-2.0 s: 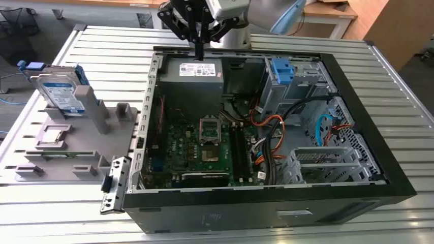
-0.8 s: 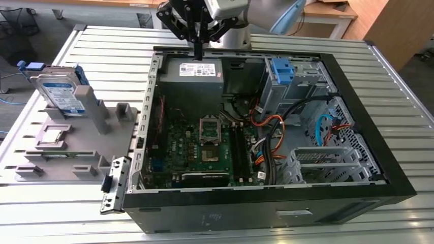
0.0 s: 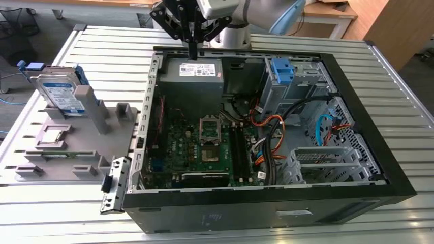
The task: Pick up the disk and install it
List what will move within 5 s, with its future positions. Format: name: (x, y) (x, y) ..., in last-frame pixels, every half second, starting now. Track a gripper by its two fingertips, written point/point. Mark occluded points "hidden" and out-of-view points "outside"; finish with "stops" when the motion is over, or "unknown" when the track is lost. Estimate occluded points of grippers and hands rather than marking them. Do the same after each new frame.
gripper: (194, 59)/(194, 59) (191, 59)/(190, 59) (186, 59)/(186, 59) (181, 59)/(180, 59) (176, 59)/(176, 59) (171, 59)/(170, 59) (165, 59)/(165, 59) (160, 58)/(160, 58) (154, 58)/(154, 58) (148, 58)/(148, 58) (143, 58)/(143, 58)

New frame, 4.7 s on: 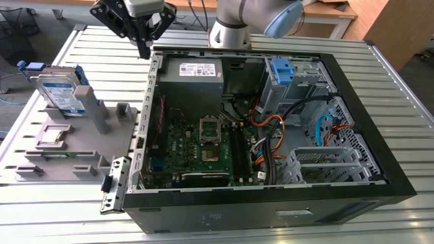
gripper: (146, 58)/(146, 58) (141, 58)/(141, 58) (137, 58)/(136, 58) (132, 58)/(131, 58) (126, 58)/(126, 58) (121, 57)/(120, 57) (115, 57)/(115, 57) (109, 57)/(109, 57) (103, 57)/(103, 57) (96, 57)/(96, 57) (89, 57)/(89, 57)

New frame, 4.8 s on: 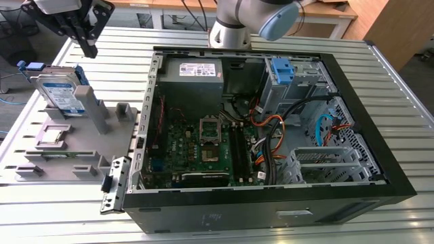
gripper: (92, 57)/(92, 57) (86, 57)/(85, 57) (80, 57)/(79, 57) (74, 56)/(74, 56) (70, 57)/(69, 56) (66, 57)/(65, 57) (64, 58)/(64, 58) stops

